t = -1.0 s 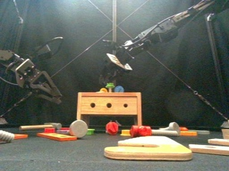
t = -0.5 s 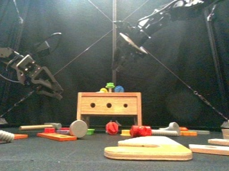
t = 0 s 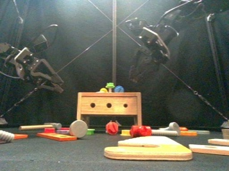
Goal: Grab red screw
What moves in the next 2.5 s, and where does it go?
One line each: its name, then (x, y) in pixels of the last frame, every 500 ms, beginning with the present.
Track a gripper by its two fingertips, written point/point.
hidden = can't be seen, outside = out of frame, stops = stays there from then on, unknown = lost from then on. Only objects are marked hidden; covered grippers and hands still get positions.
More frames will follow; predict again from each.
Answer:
robot's left gripper: (60, 85)/(58, 78) (56, 88)/(53, 80) (55, 89)/(52, 82) (53, 91)/(50, 84) (53, 91)/(50, 85) (51, 92)/(49, 86)
robot's right gripper: (133, 70)/(140, 75) (140, 102)/(146, 103) (123, 106)/(131, 107) (109, 108)/(120, 110) (109, 119)/(120, 119) (110, 121)/(119, 121)

